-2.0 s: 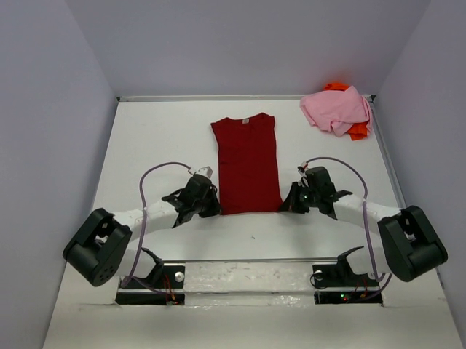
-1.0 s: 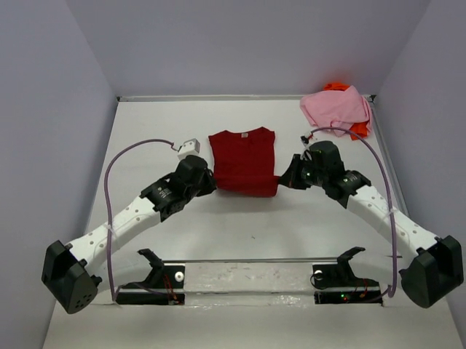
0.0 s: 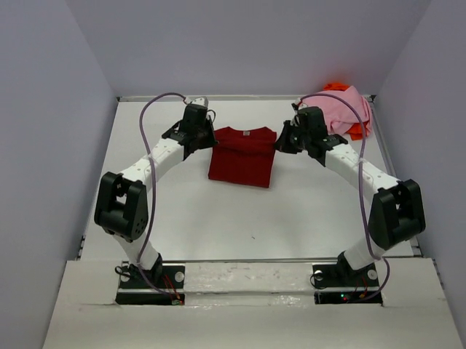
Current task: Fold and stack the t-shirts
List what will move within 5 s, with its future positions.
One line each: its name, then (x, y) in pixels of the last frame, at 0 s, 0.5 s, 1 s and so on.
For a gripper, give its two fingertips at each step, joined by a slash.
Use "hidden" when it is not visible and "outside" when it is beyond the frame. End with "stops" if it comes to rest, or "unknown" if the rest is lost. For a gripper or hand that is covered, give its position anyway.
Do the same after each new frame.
dark red t-shirt: (242, 156) (242, 151) (245, 144) (248, 140) (248, 140) (248, 140) (249, 143) (248, 154) (243, 166) (242, 172) (242, 173)
robot's left gripper: (215, 140)/(215, 140) (217, 127)/(217, 127) (224, 117)/(224, 117) (207, 95)/(226, 90) (202, 116)/(222, 114) (210, 139)/(224, 139) (222, 154)/(224, 154) (221, 169)/(221, 169) (218, 181)/(219, 181) (209, 189)/(224, 186) (195, 136)/(214, 132)
robot's right gripper: (275, 146)/(275, 146) (274, 135)/(274, 135) (278, 129)/(278, 129) (272, 105)/(290, 110) (273, 120)/(289, 122) (269, 139)/(284, 143) (269, 136)/(284, 140) (274, 160)/(285, 164) (273, 184)/(273, 184) (275, 191)/(281, 193) (265, 130)/(283, 131)

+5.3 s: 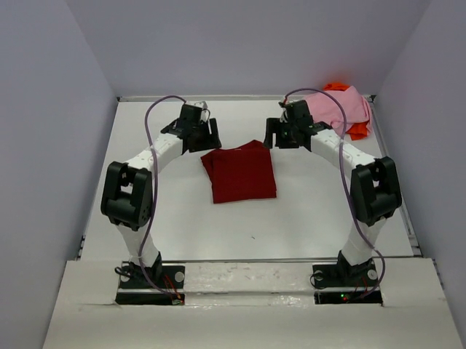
dark red t-shirt: (242, 173) (242, 173) (242, 173) (242, 173) (242, 173) (242, 173) (242, 173) (242, 173) (242, 173) (243, 172) (247, 161)
robot's left gripper: (206, 148)/(222, 145) (214, 155)/(225, 153) (218, 157)/(222, 156) (219, 154)/(223, 153) (219, 154)/(223, 153) (220, 154)/(223, 153) (222, 153)/(222, 153) (222, 152)/(222, 152) (222, 152)/(222, 152) (222, 152)/(222, 152) (222, 144)/(222, 144)
robot's right gripper: (264, 145)/(281, 145) (266, 148)/(278, 149) (265, 147)/(269, 148) (262, 148)/(270, 149) (263, 150)/(271, 151) (264, 155)/(267, 156) (266, 150)/(266, 150) (265, 143)/(275, 144) (266, 153)/(270, 153) (268, 150)/(268, 150) (267, 130)/(267, 130)

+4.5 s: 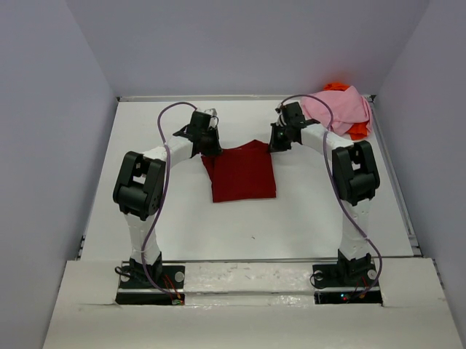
dark red t-shirt: (242, 173) (247, 161) (243, 156) (236, 154) stops
robot's left gripper: (222, 152)/(222, 152) (222, 145)/(222, 145) (217, 138)/(217, 138) (205, 140)/(205, 140) (191, 151)/(207, 143) (179, 138)/(197, 129) (197, 163)/(210, 155) (201, 151)/(210, 147) (201, 140)/(217, 137) (184, 146)/(203, 139) (195, 157)/(210, 150)
robot's right gripper: (268, 151)/(268, 151) (267, 130)/(267, 130) (260, 124)/(260, 124) (249, 120)/(249, 120) (237, 114)/(252, 112) (250, 122)/(264, 119) (254, 145)/(268, 144) (260, 163)/(268, 163) (258, 160)/(268, 161) (255, 122)/(271, 122) (259, 161)/(270, 161)

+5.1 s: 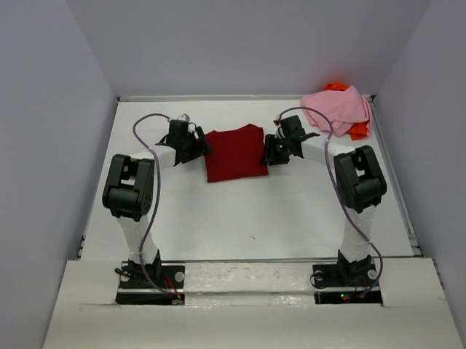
dark red t-shirt: (234, 153) (236, 155) (236, 155) (236, 155) (236, 155) (233, 153) (224, 148) (191, 136) (156, 124) (147, 120) (147, 120)
robot's left gripper: (197, 156)/(212, 149) (201, 147)/(217, 141) (174, 120)/(196, 115) (177, 155)/(198, 149) (204, 165)/(223, 160) (206, 160)/(221, 155) (212, 151)/(213, 151) (170, 135)/(170, 135) (129, 124)/(130, 124) (117, 123)/(131, 118) (94, 78)/(119, 70)
robot's right gripper: (260, 163)/(268, 164) (261, 168)/(269, 170) (277, 97)/(300, 96) (277, 146)/(298, 146) (277, 144)/(298, 146) (281, 144)/(303, 146) (285, 142)/(308, 144) (286, 137)/(309, 140) (284, 133)/(307, 136) (280, 135)/(303, 138) (288, 114)/(314, 115)

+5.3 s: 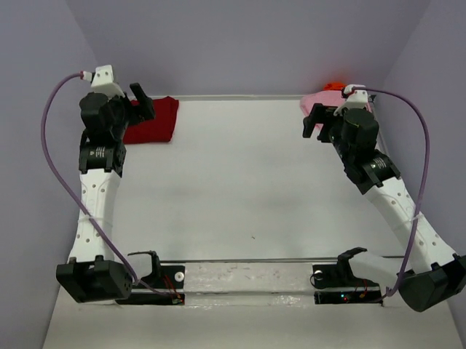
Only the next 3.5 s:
robot's left gripper: (126, 105)/(152, 100) (132, 124)/(157, 120) (140, 138)/(164, 135) (139, 138)/(163, 136) (143, 146)/(166, 144) (148, 149)/(170, 145) stops
robot's right gripper: (306, 118)/(334, 119) (311, 131)/(339, 133) (307, 146)/(333, 147) (305, 147)/(331, 149) (301, 148)/(326, 150) (303, 130)/(329, 134) (307, 138)/(334, 143) (308, 143)/(335, 148)

